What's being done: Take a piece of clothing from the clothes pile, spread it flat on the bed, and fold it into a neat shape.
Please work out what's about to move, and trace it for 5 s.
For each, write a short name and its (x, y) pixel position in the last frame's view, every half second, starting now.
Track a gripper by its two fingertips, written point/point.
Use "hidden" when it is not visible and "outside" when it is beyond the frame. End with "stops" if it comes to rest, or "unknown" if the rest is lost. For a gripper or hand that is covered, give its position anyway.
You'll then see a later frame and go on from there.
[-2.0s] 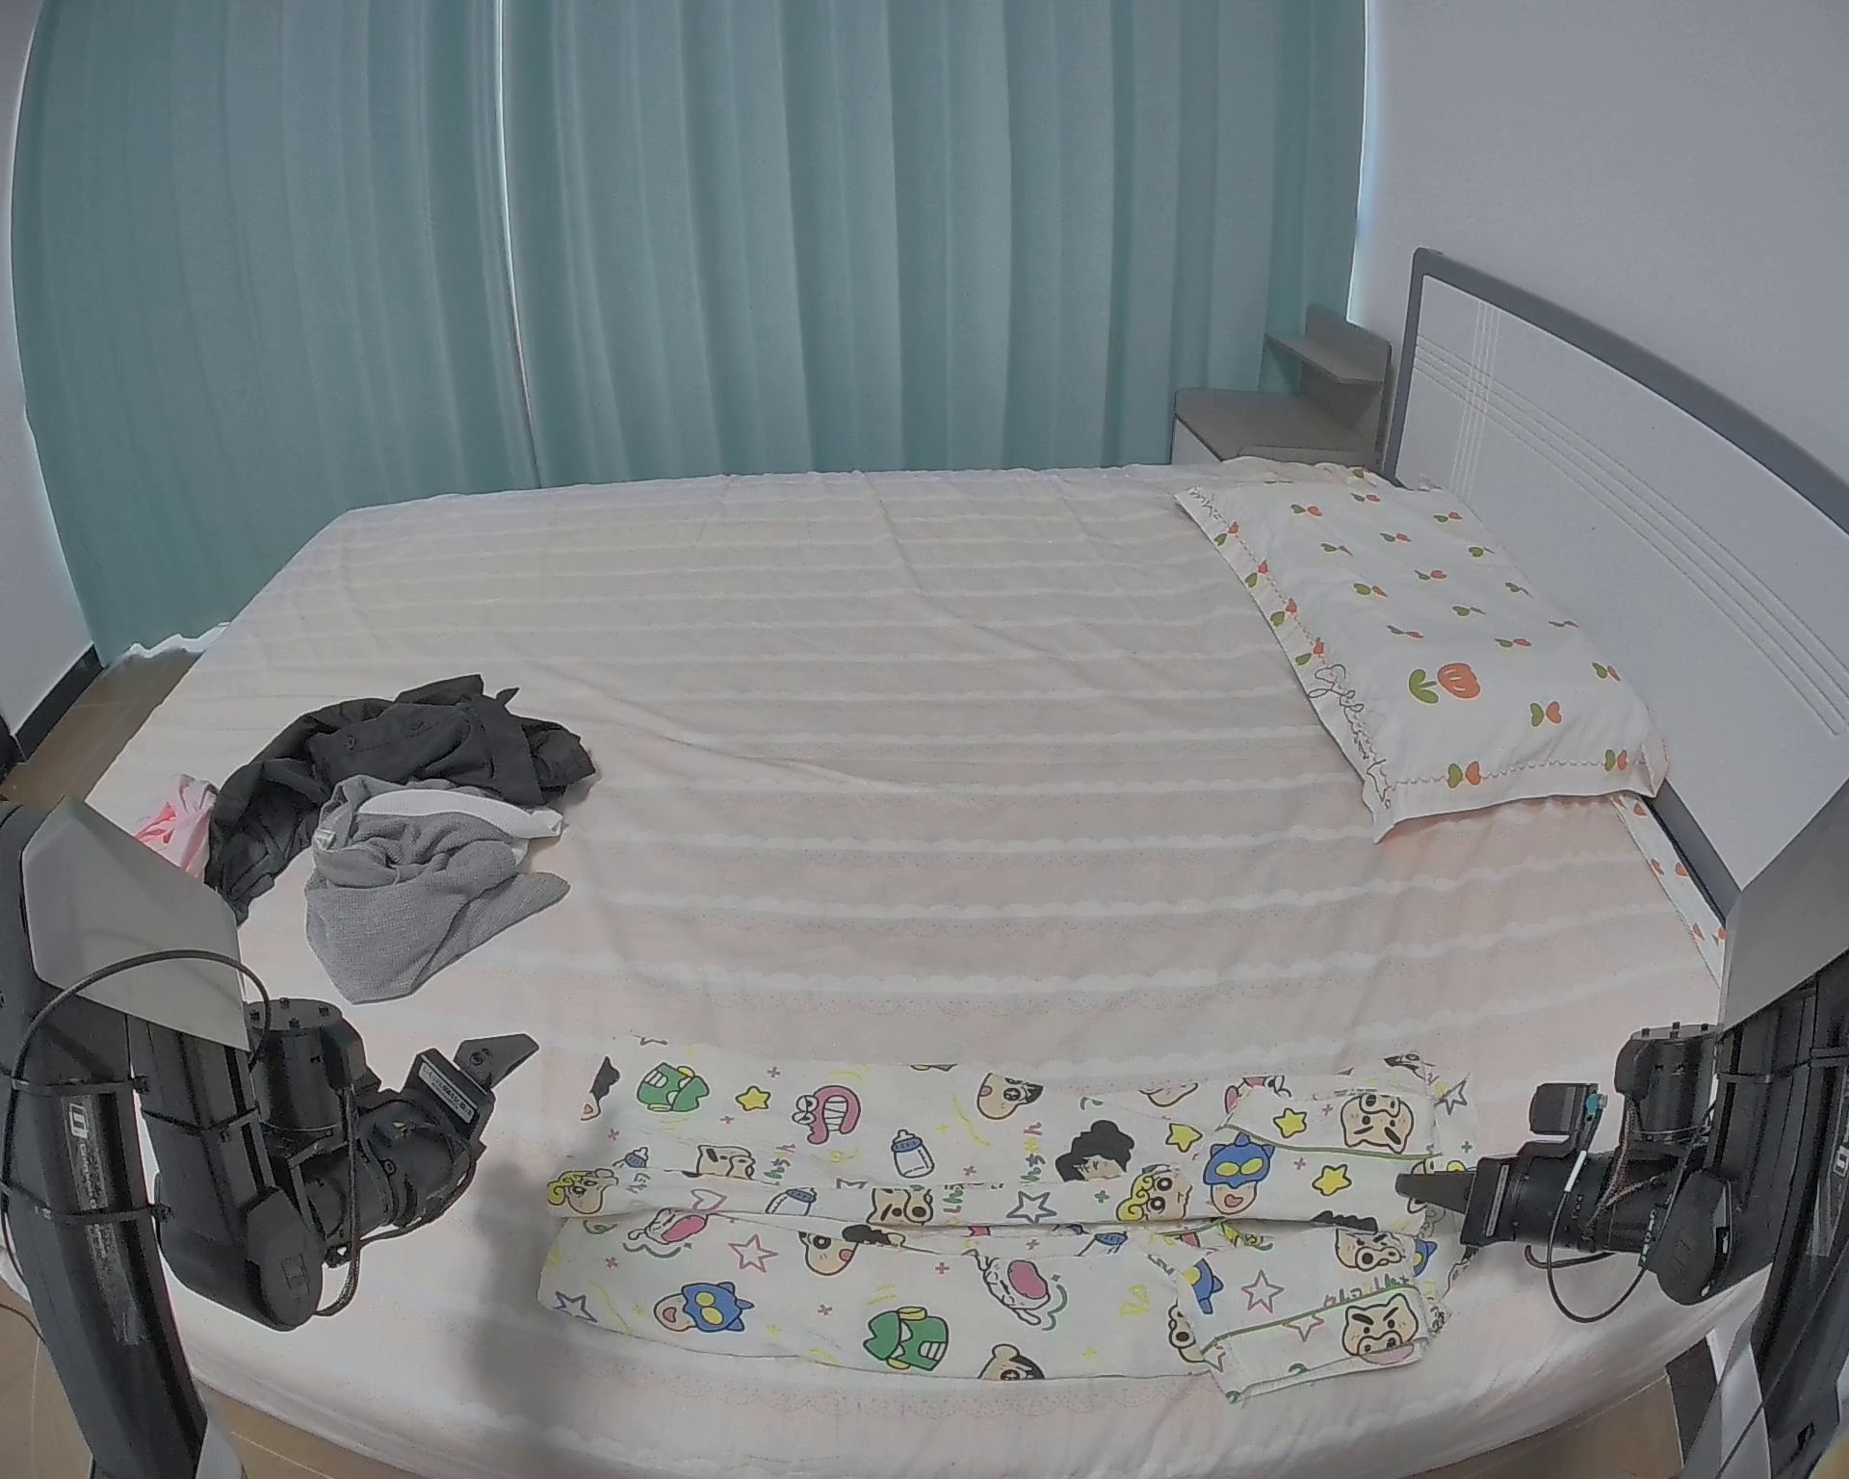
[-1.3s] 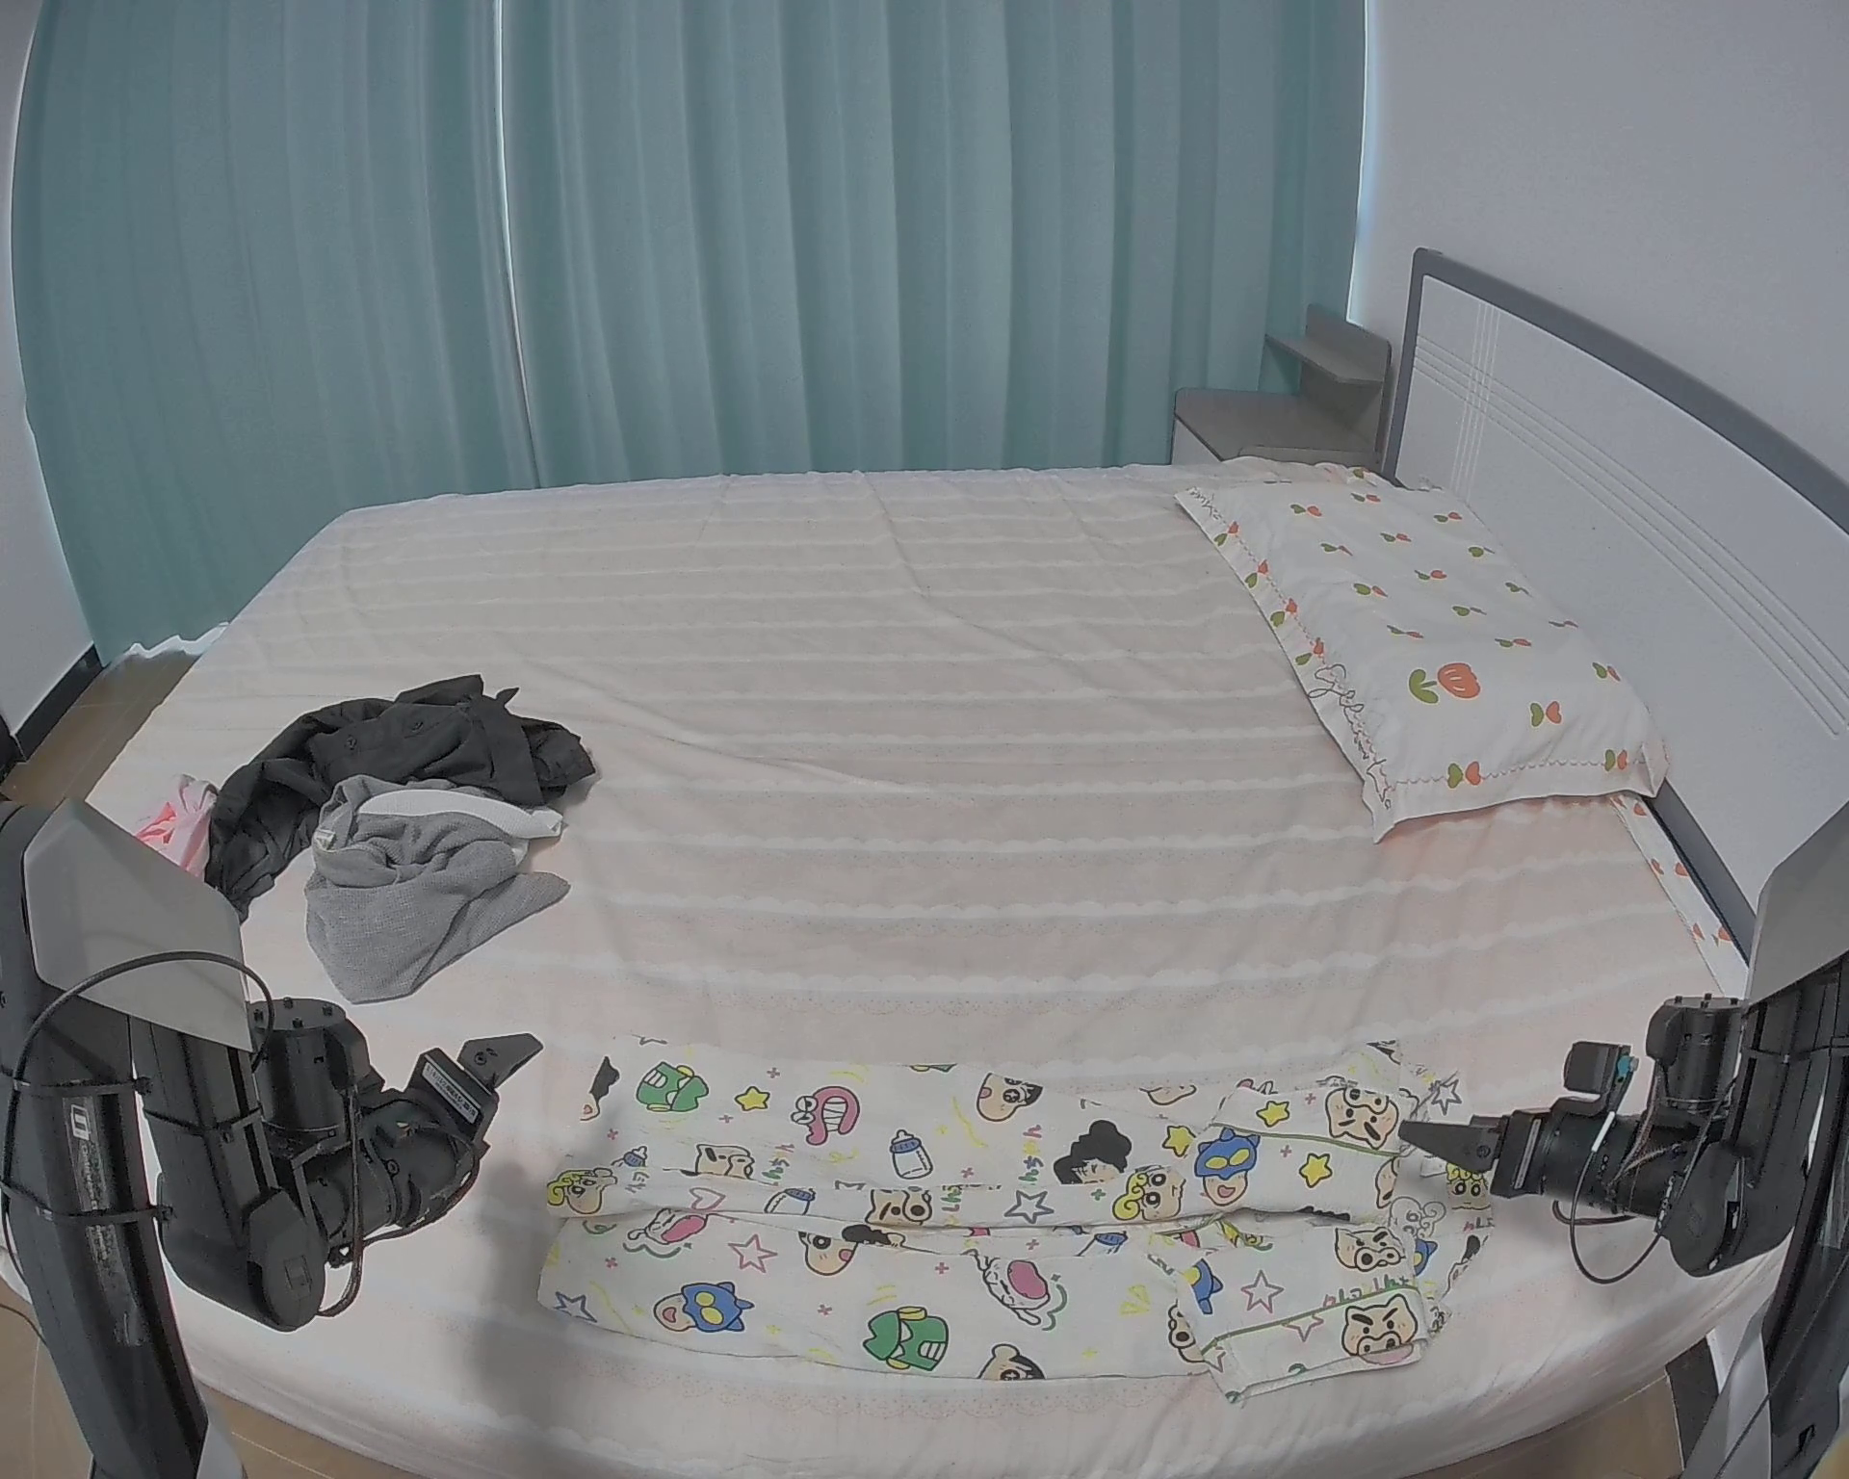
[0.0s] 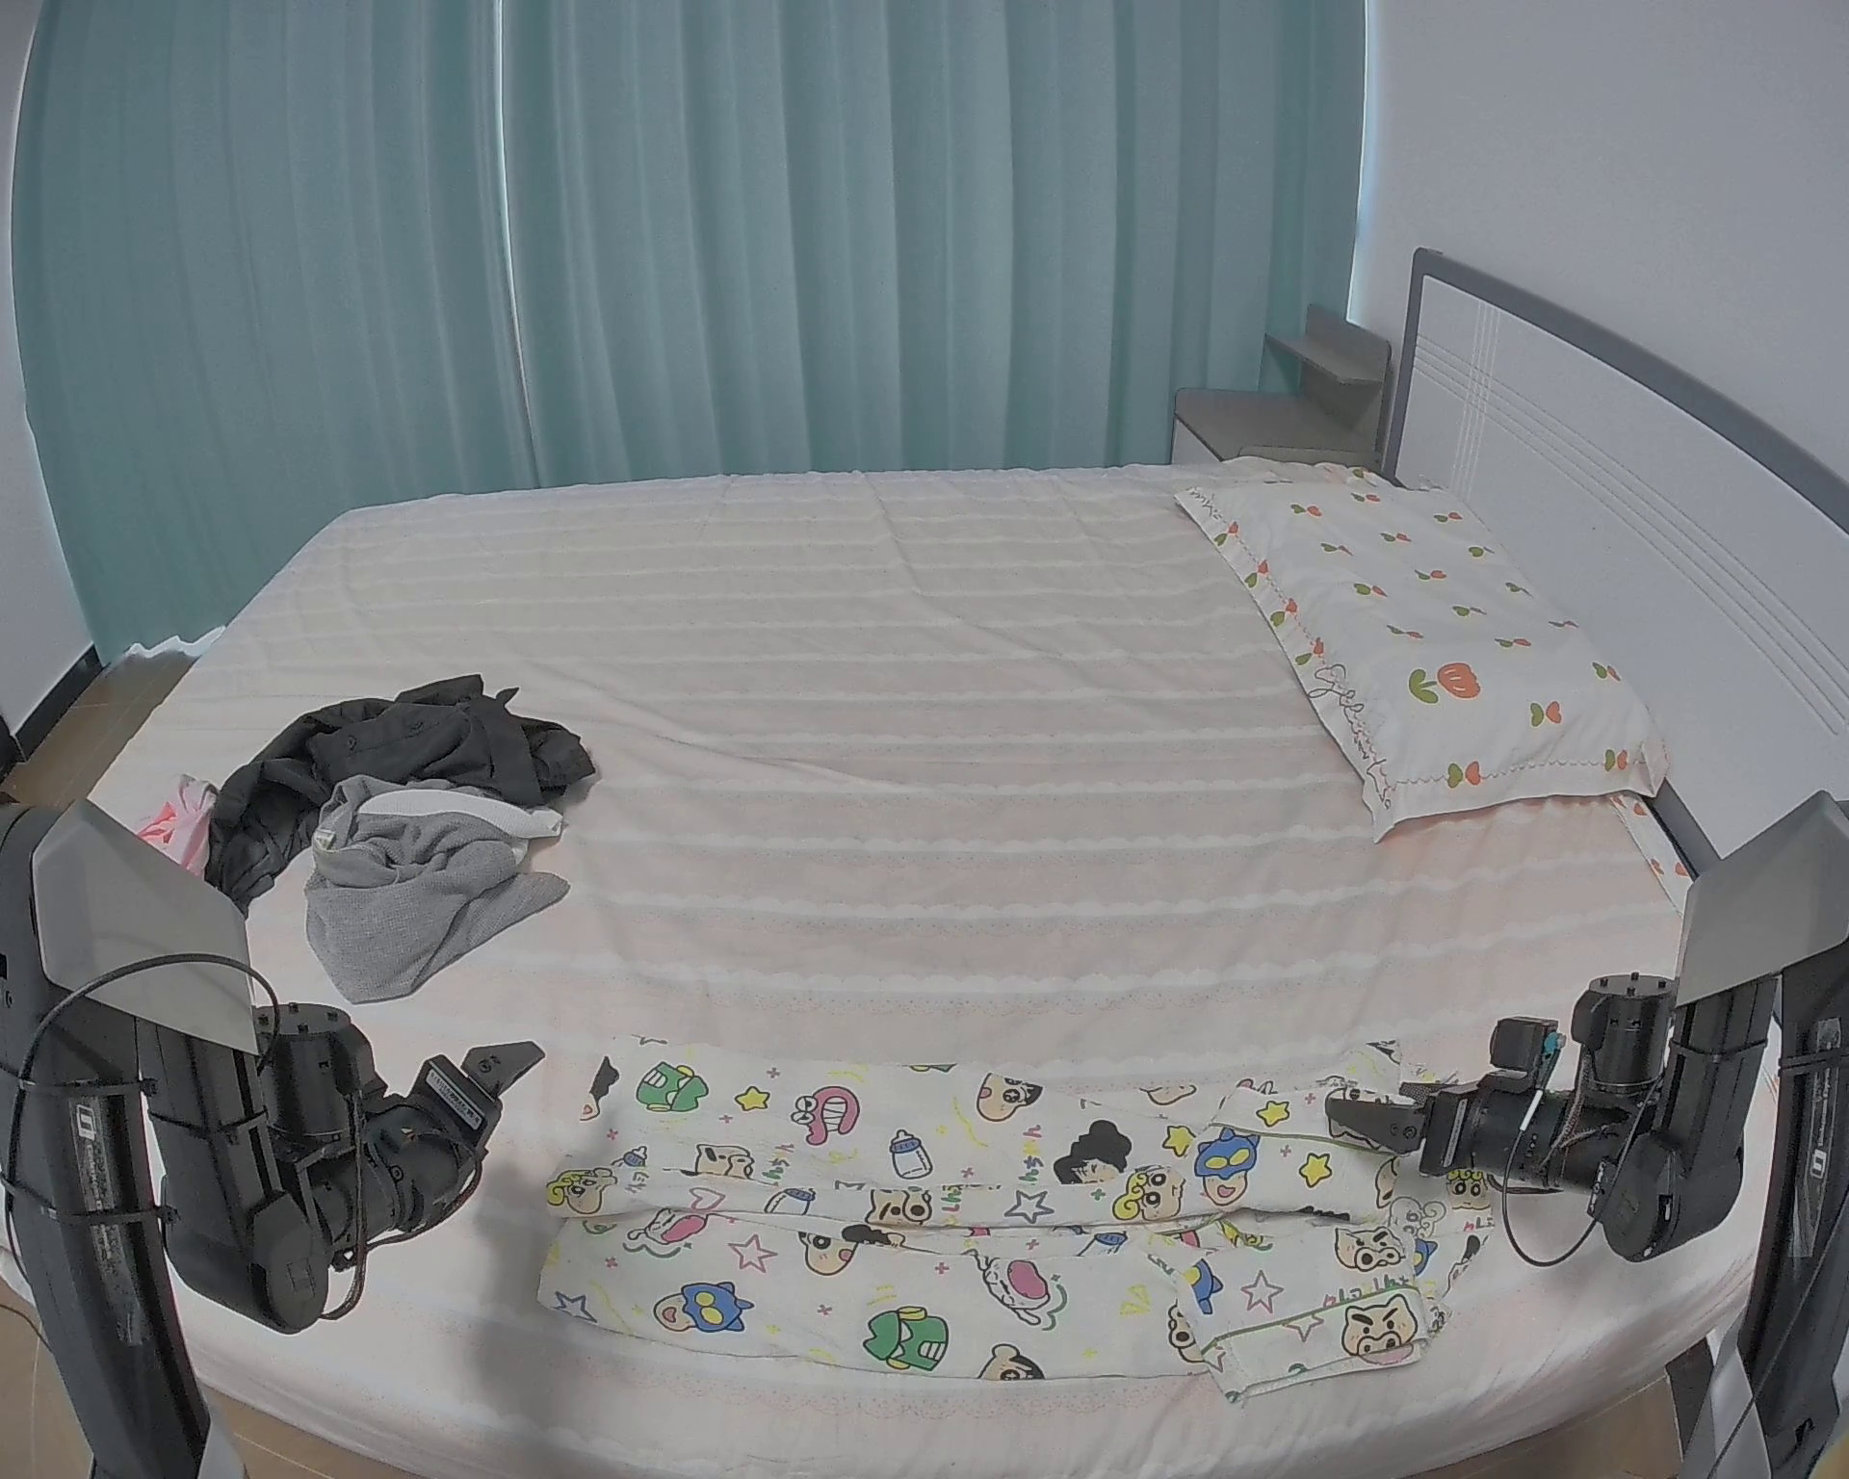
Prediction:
robot's right gripper: (1331, 1104)/(1402, 1091) (1366, 1100)/(1369, 1099) (1370, 1103)/(1374, 1102) (1323, 1134)/(1397, 1112) (1316, 1151)/(1390, 1122) (1316, 1150)/(1391, 1119) (1362, 1129)/(1366, 1127) (1365, 1095)/(1368, 1093) (1360, 1021)/(1363, 1020) (1322, 1057)/(1372, 1045) (1326, 977)/(1413, 963)

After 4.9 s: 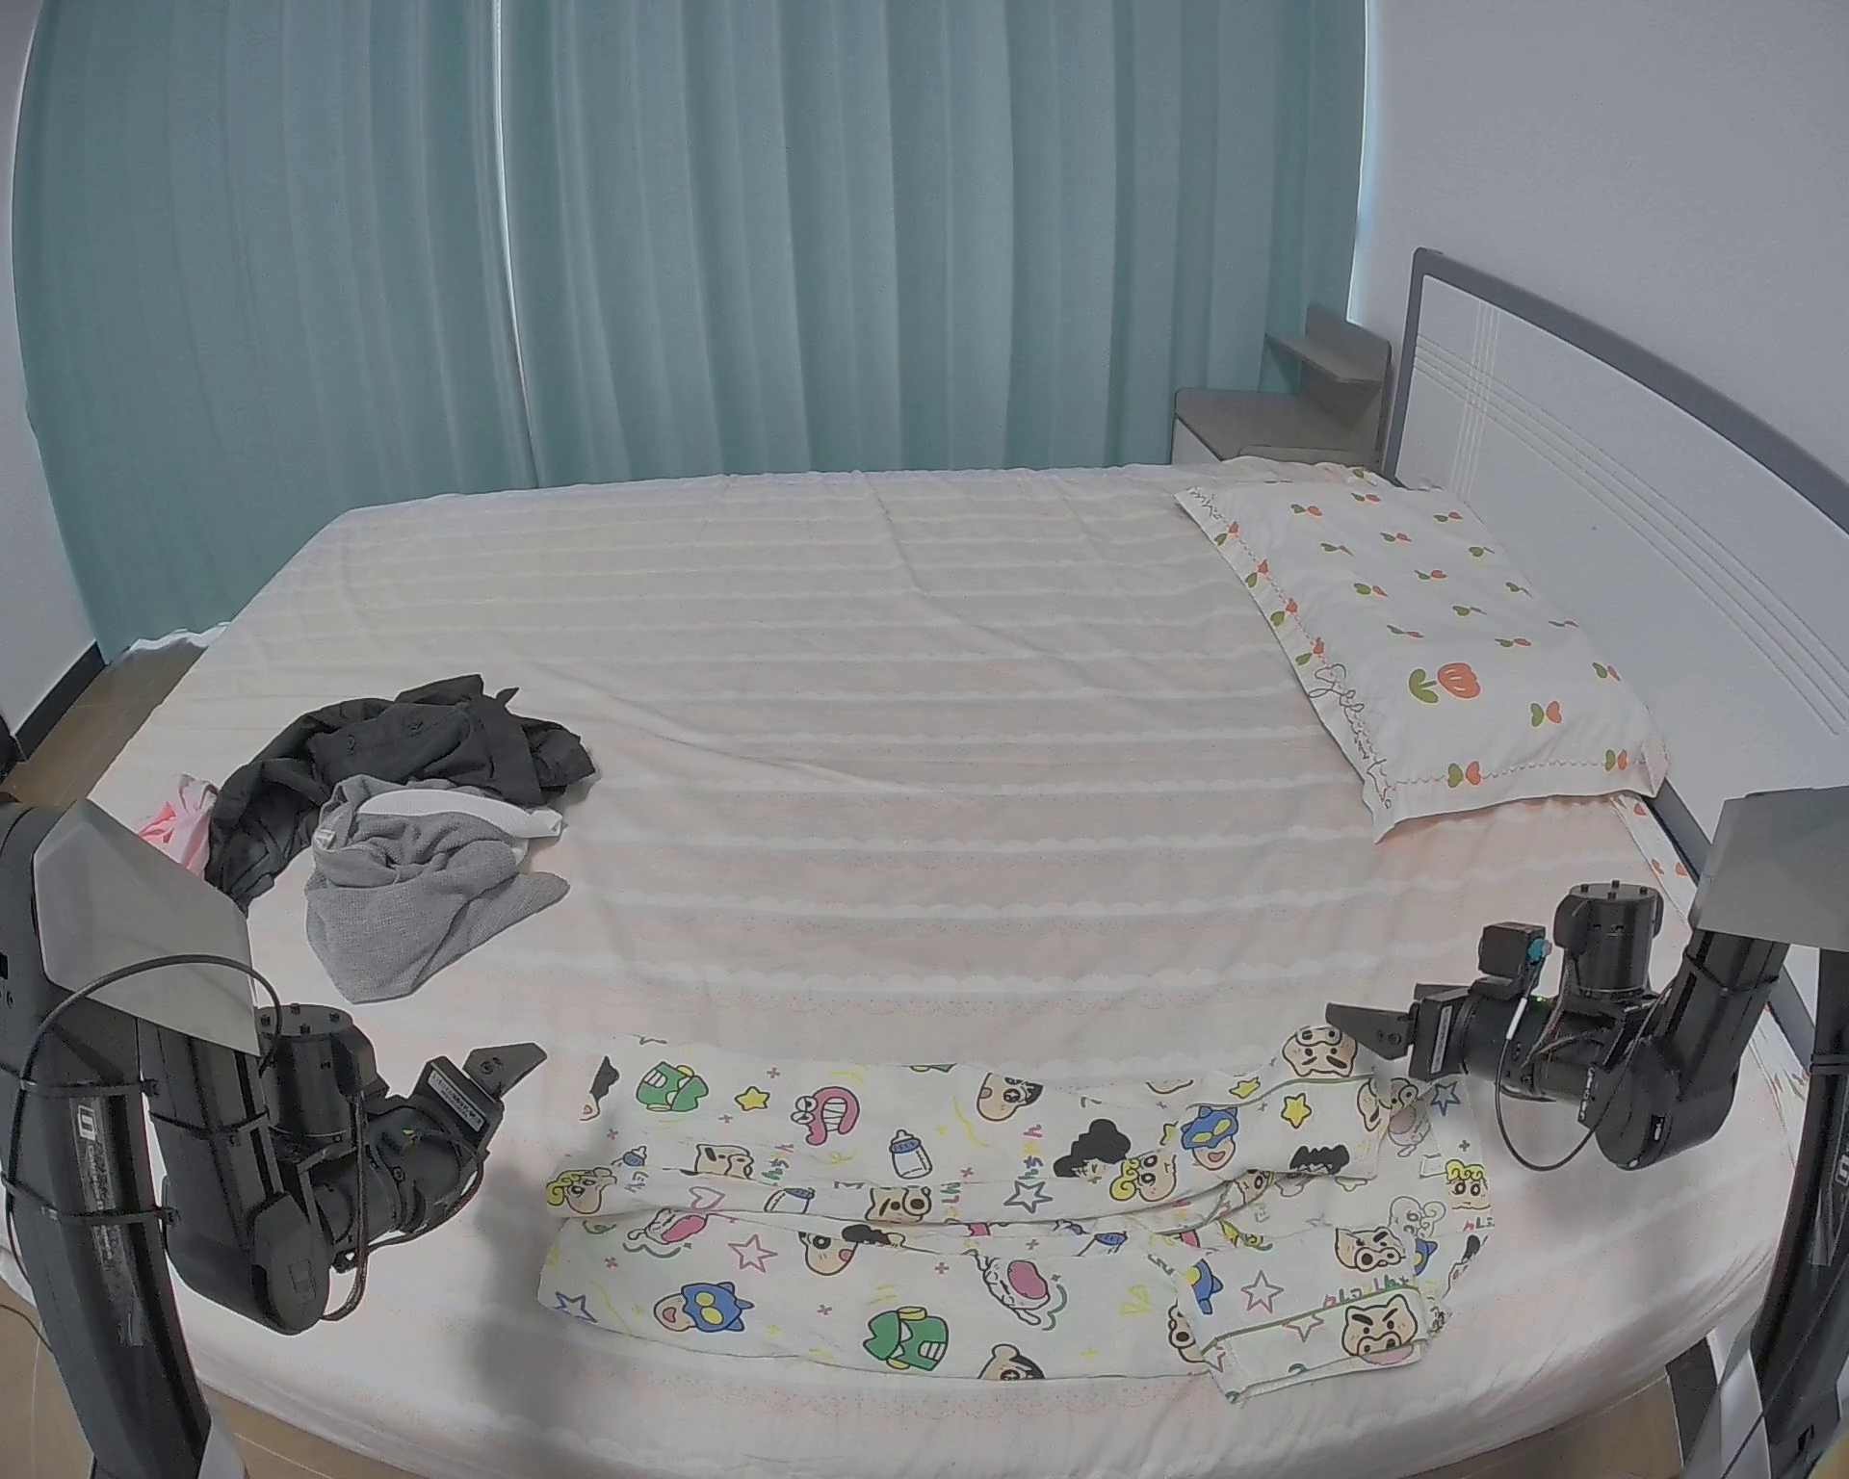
cartoon print pajama top: (1017, 1210) (1017, 1212) (1017, 1213) (1017, 1211) (1016, 1198) (1027, 1161) (1096, 1165) (1129, 1186) (1135, 1211) stops
robot's left gripper: (484, 1149)/(536, 1056) (484, 1149)/(537, 1056) (484, 1149)/(537, 1056) (483, 1144)/(538, 1053) (498, 1160)/(563, 1072) (501, 1155)/(569, 1071) (503, 1145)/(574, 1064) (567, 1121)/(649, 1051) (639, 1160)/(738, 1120) (684, 1107)/(784, 1074) (710, 1122)/(814, 1093)
robot's right gripper: (1335, 993)/(1422, 976) (1207, 1030)/(1295, 1024) (1212, 1110)/(1301, 1115) (1254, 1027)/(1326, 1068) (1280, 1090)/(1343, 1134) (1279, 1097)/(1343, 1140) (1285, 1089)/(1349, 1132) (1279, 1099)/(1345, 1138) (1272, 1112)/(1339, 1148) (1257, 1137)/(1329, 1164) (1255, 1140)/(1329, 1168)

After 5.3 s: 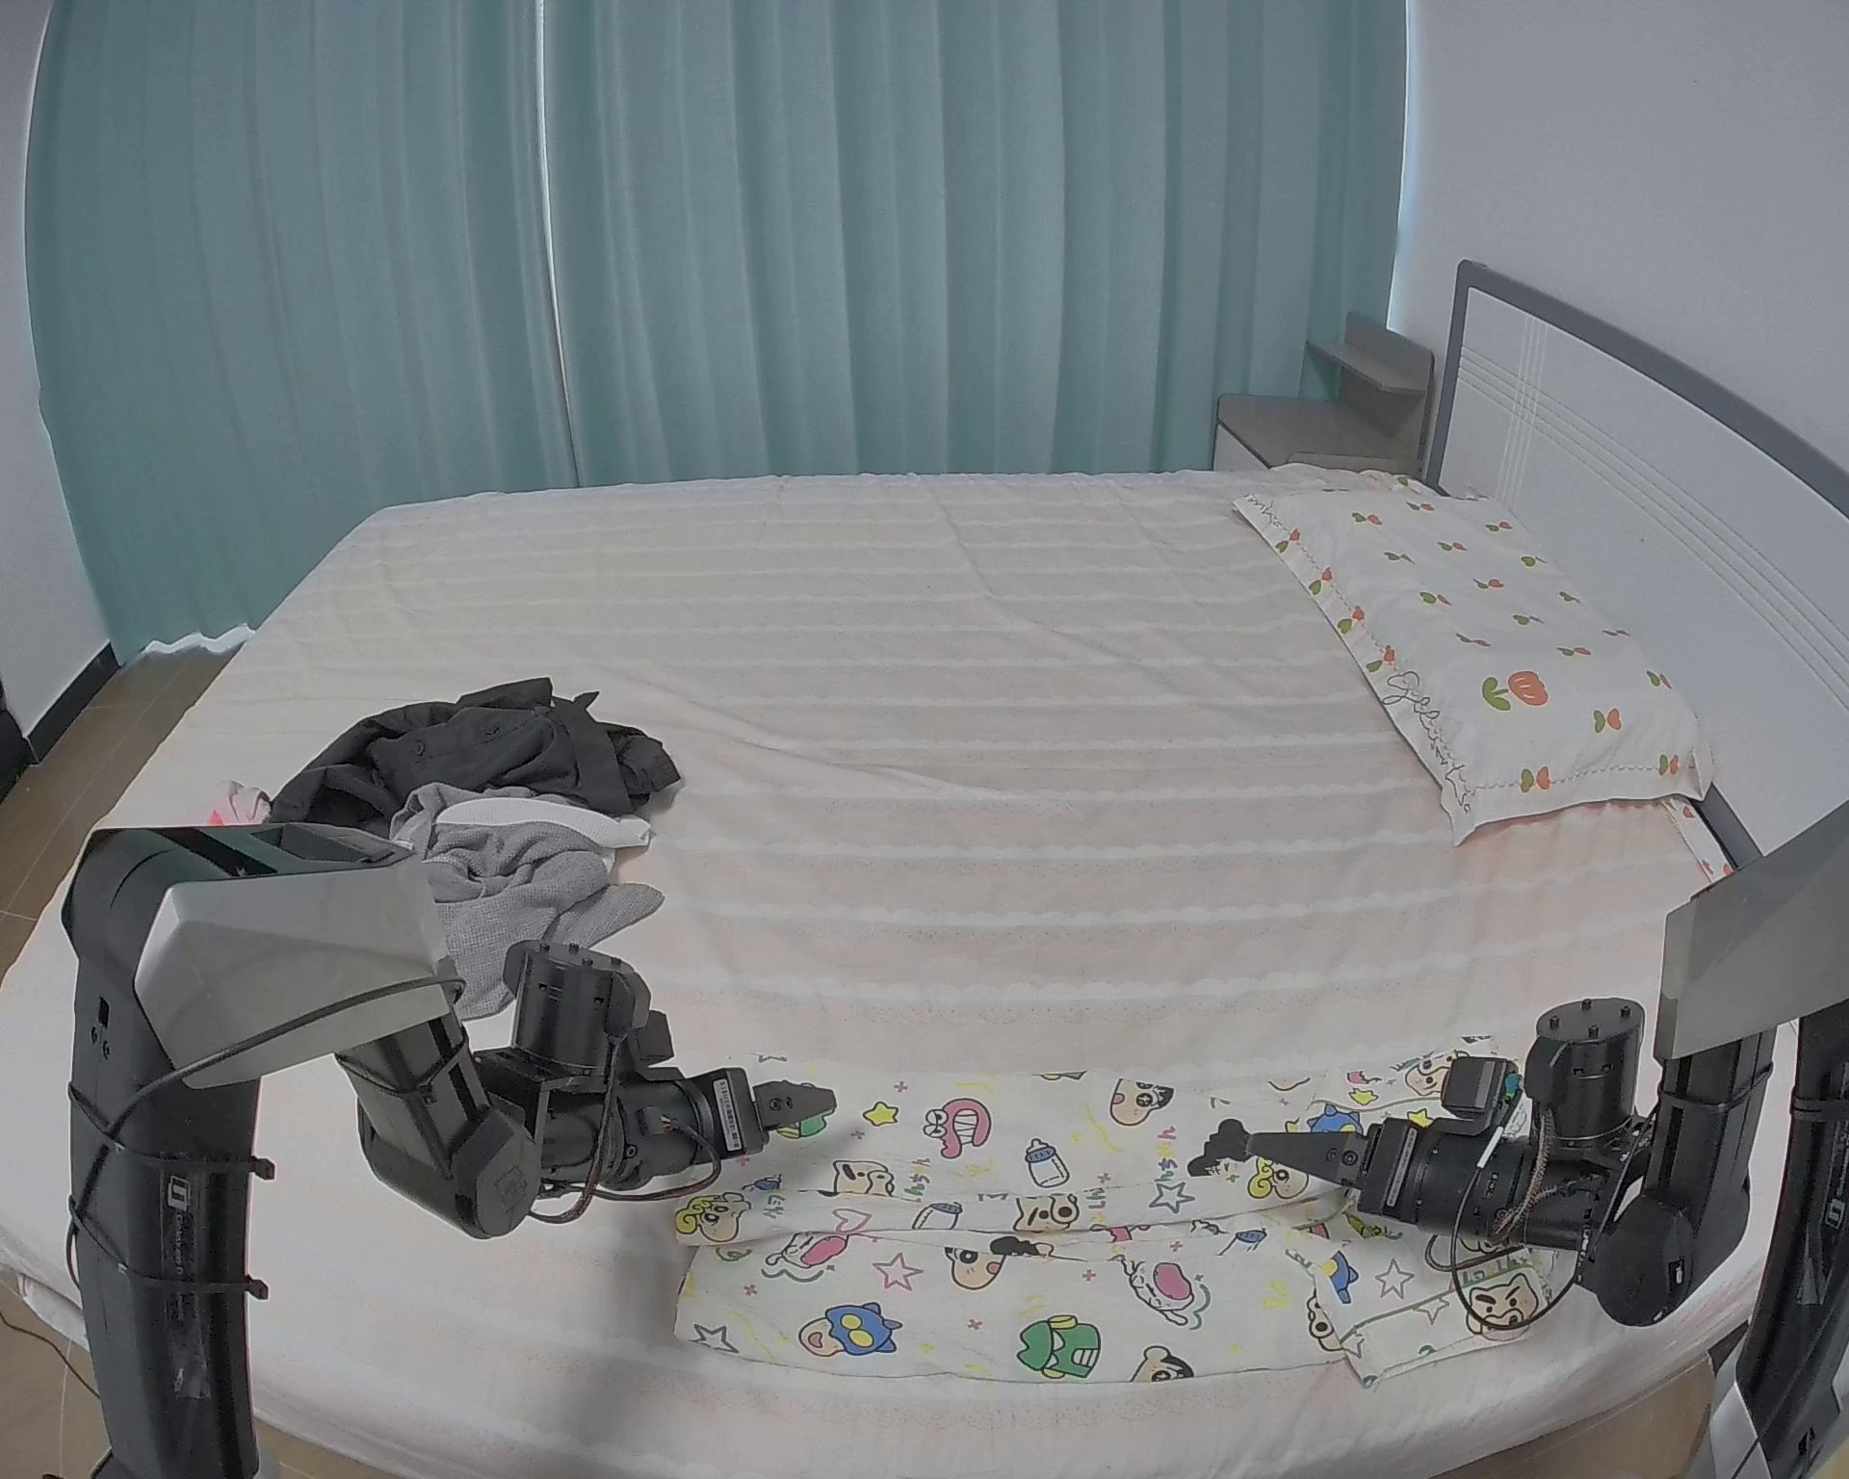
robot's left gripper: (721, 1127)/(827, 1100) (753, 1107)/(761, 1106) (737, 1073)/(742, 1072) (735, 1023)/(740, 1022) (759, 968)/(763, 967) (755, 944)/(760, 942) (738, 1053)/(743, 1051) (703, 1121)/(811, 1097) (699, 1136)/(808, 1123) (741, 1124)/(746, 1123) (742, 1050)/(747, 1049)

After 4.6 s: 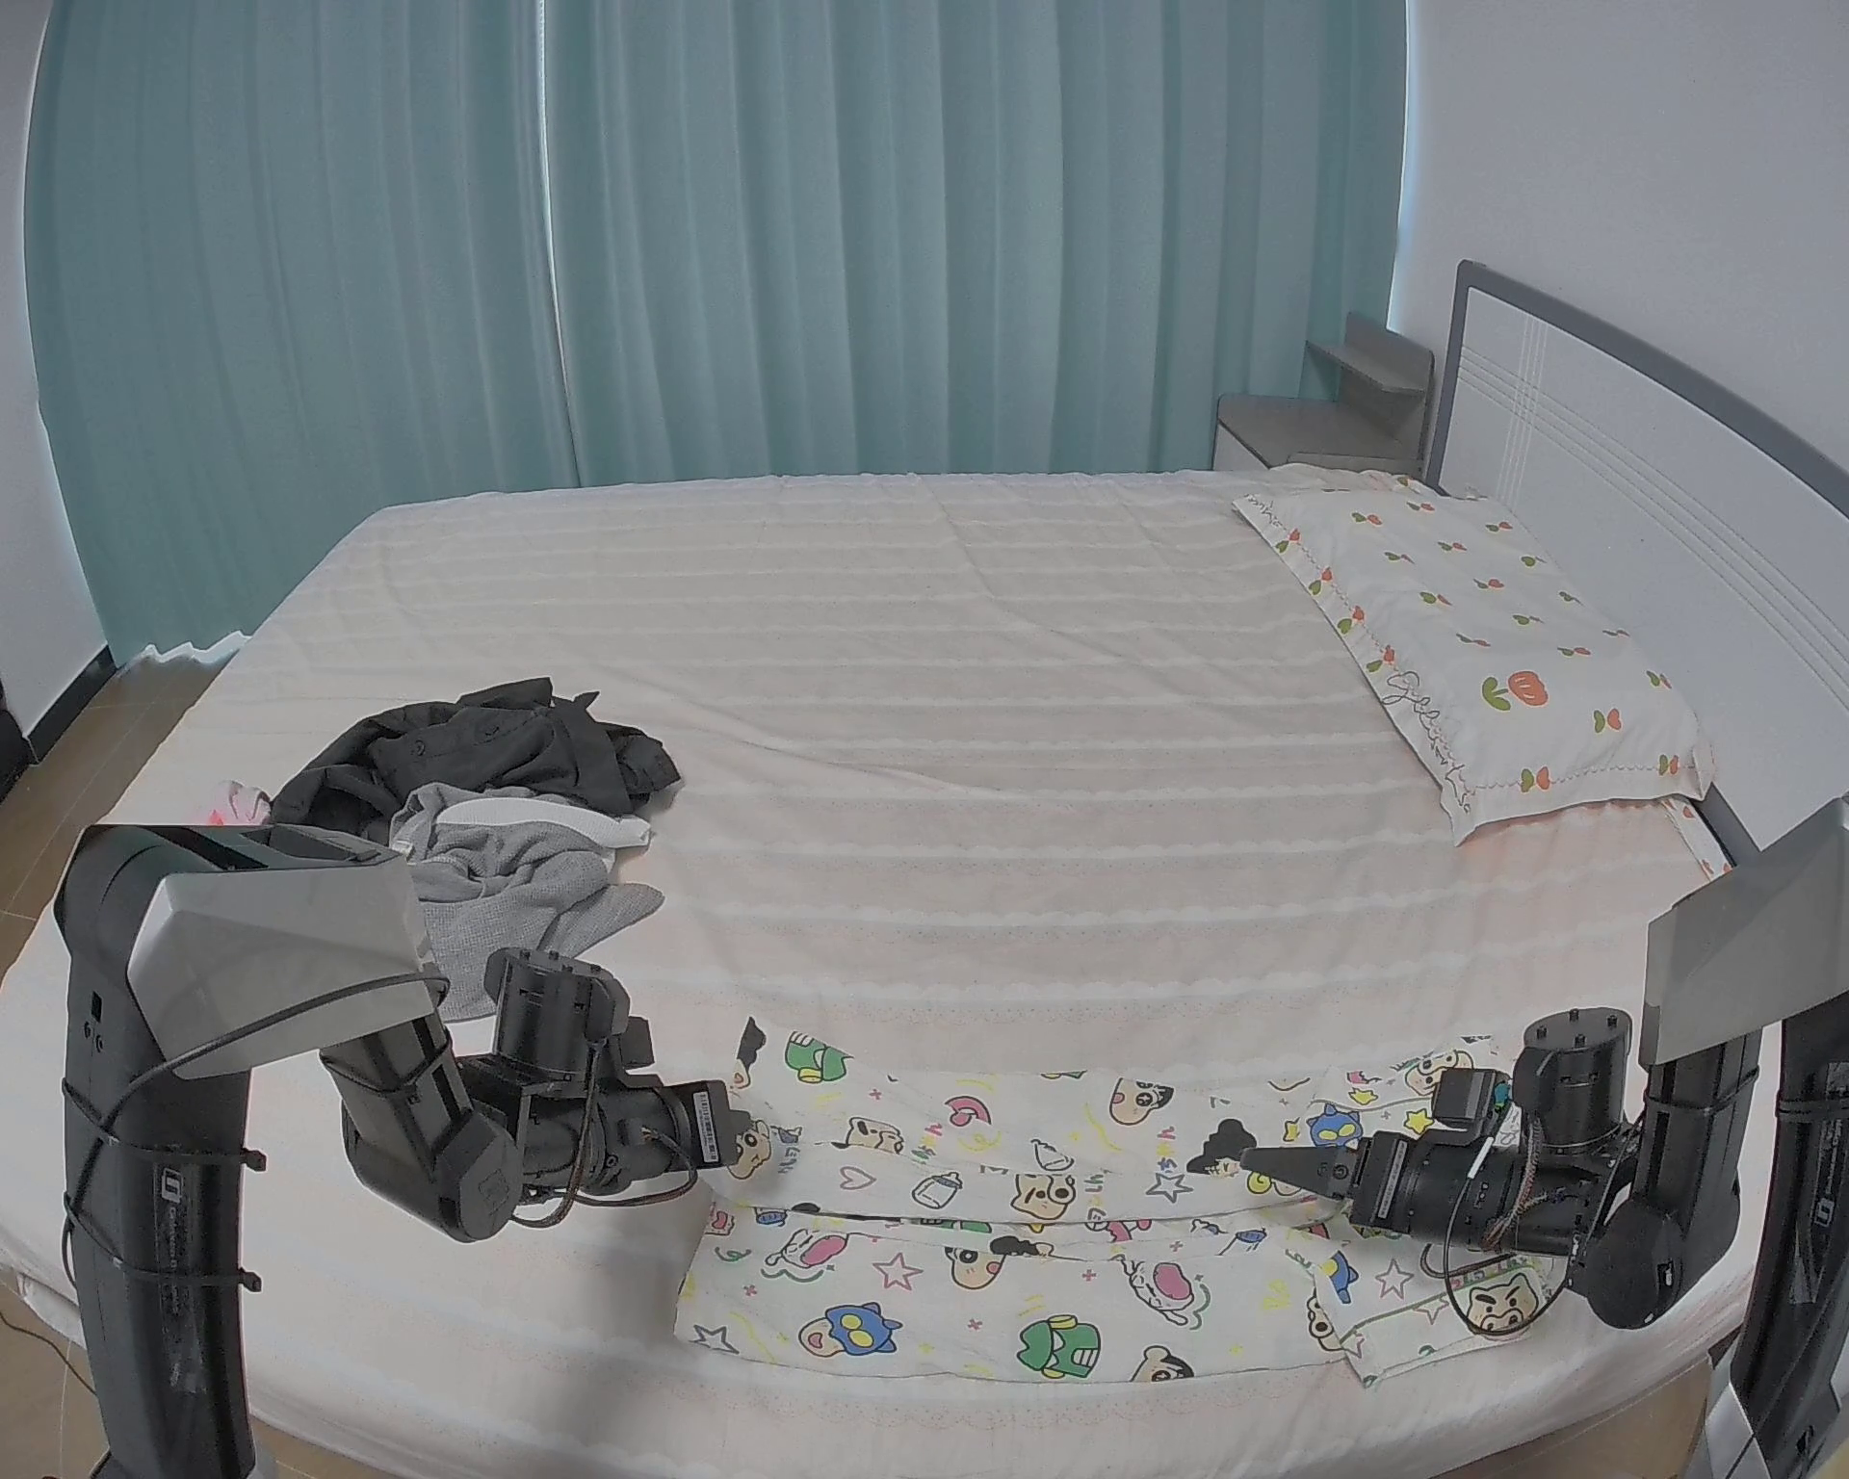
cartoon print pajama top: (1130, 1213) (1130, 1210) (1130, 1210) (1130, 1213) (1130, 1213) (1130, 1213) (1130, 1213) (1130, 1216) (1127, 1216) (1101, 1209) (1028, 1200)
robot's left gripper: (739, 1117)/(743, 1117) (745, 1038)/(749, 1038) (759, 1028)/(764, 1027) (728, 1117)/(733, 1116) (656, 1183)/(770, 1173) (693, 1166)/(809, 1148) (731, 1167)/(855, 1161) (782, 1198)/(793, 1199) (772, 1177)/(780, 1177) (713, 1135)/(721, 1134) (617, 1105)/(624, 1104)
robot's right gripper: (1249, 1155)/(1324, 1178) (1249, 1155)/(1325, 1178) (1249, 1156)/(1325, 1178) (1250, 1156)/(1325, 1179) (1250, 1157)/(1326, 1179) (1251, 1157)/(1327, 1178) (1252, 1157)/(1328, 1177) (1254, 1153)/(1331, 1174) (1321, 1051)/(1377, 1096) (1373, 982)/(1414, 1044) (1371, 985)/(1413, 1047)

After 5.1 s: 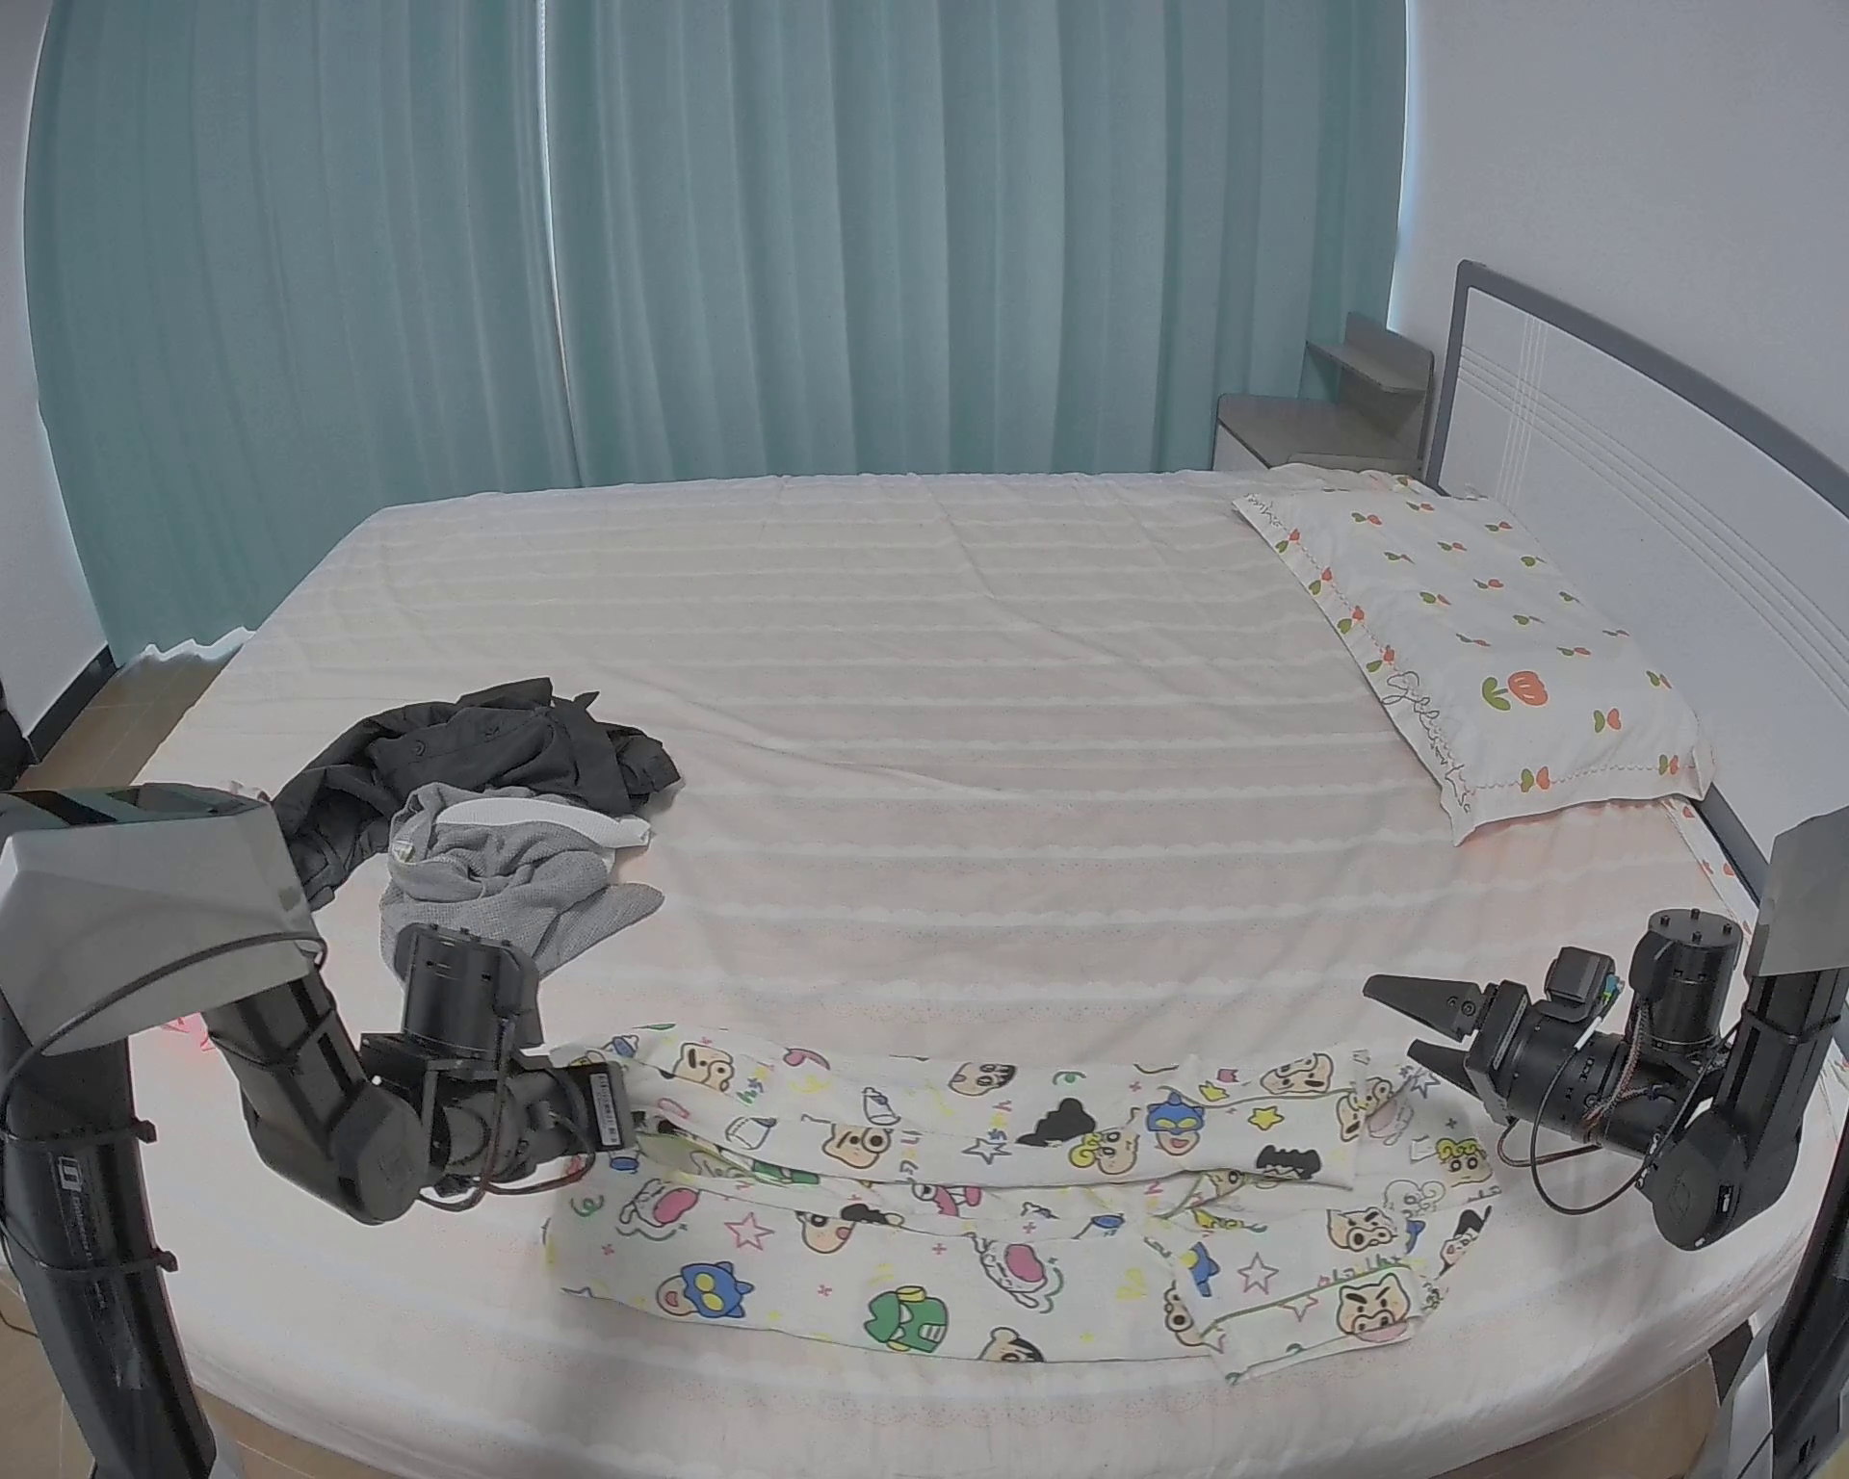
cartoon print pajama top: (1014, 1199) (875, 1181) (774, 1170) (789, 1175) (800, 1179) (800, 1179) (786, 1177) (714, 1166) (655, 1157) (709, 1158) (755, 1162)
robot's left gripper: (582, 1093)/(589, 1092) (427, 1056)/(434, 1055) (347, 1027)/(354, 1025) (373, 1051)/(382, 1049) (361, 1113)/(456, 1096) (388, 1111)/(457, 1100) (398, 1090)/(404, 1089) (303, 1054)/(309, 1052) (261, 1022)/(268, 1020) (481, 987)/(491, 985) (819, 1002)/(830, 999)
robot's right gripper: (1371, 986)/(1413, 1047) (1369, 991)/(1411, 1051) (1368, 993)/(1411, 1053) (1361, 1003)/(1406, 1063) (1351, 1019)/(1399, 1073) (1346, 1026)/(1395, 1077) stops

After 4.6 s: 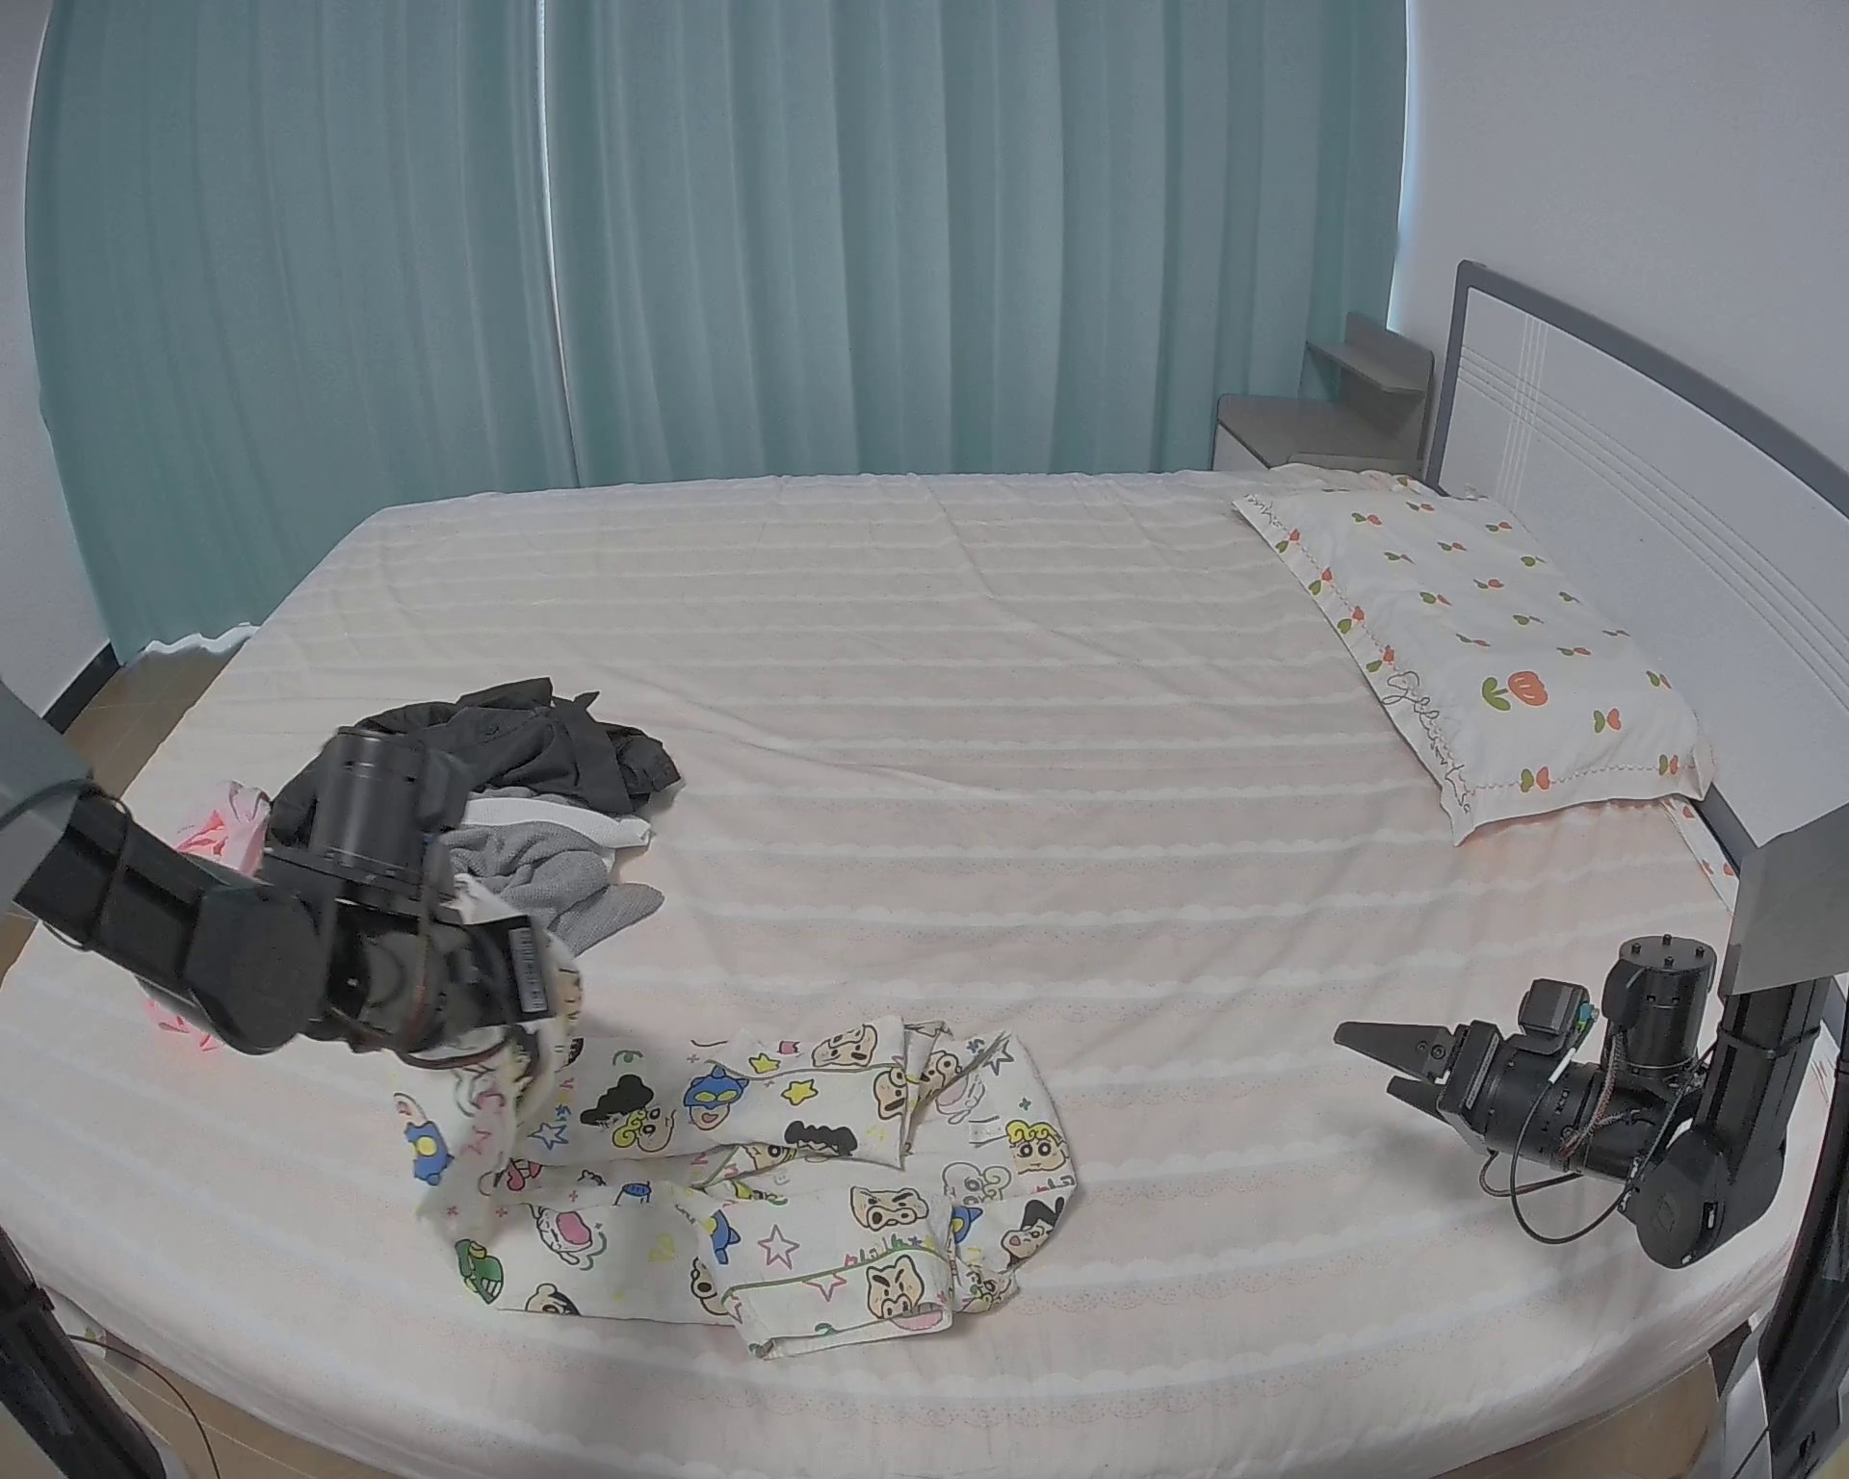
cartoon print pajama top: (725, 1158) (762, 1162) (799, 1167) (831, 1164) (840, 1136) (869, 1127) (989, 1128) (1083, 1129) (1118, 1135) stops
robot's left gripper: (554, 988)/(563, 987) (842, 994)/(853, 991) (831, 1003)/(956, 968) (790, 998)/(955, 944) (682, 1078)/(824, 1001) (601, 1058)/(695, 957) (570, 1073)/(646, 967) (585, 1108)/(659, 1006) (592, 1112)/(664, 1014) (595, 1124)/(667, 1027) (594, 1126)/(668, 1032)
robot's right gripper: (1342, 1032)/(1392, 1083) (1339, 1039)/(1390, 1087) (1335, 1043)/(1388, 1090) (1330, 1056)/(1385, 1099) (1322, 1068)/(1379, 1108) (1321, 1062)/(1382, 1103) (1264, 1038)/(1343, 1086) (1086, 1009)/(1192, 1050) (1039, 1046)/(1163, 988) (1073, 1060)/(1128, 1024) (1173, 1040)/(1179, 1036)

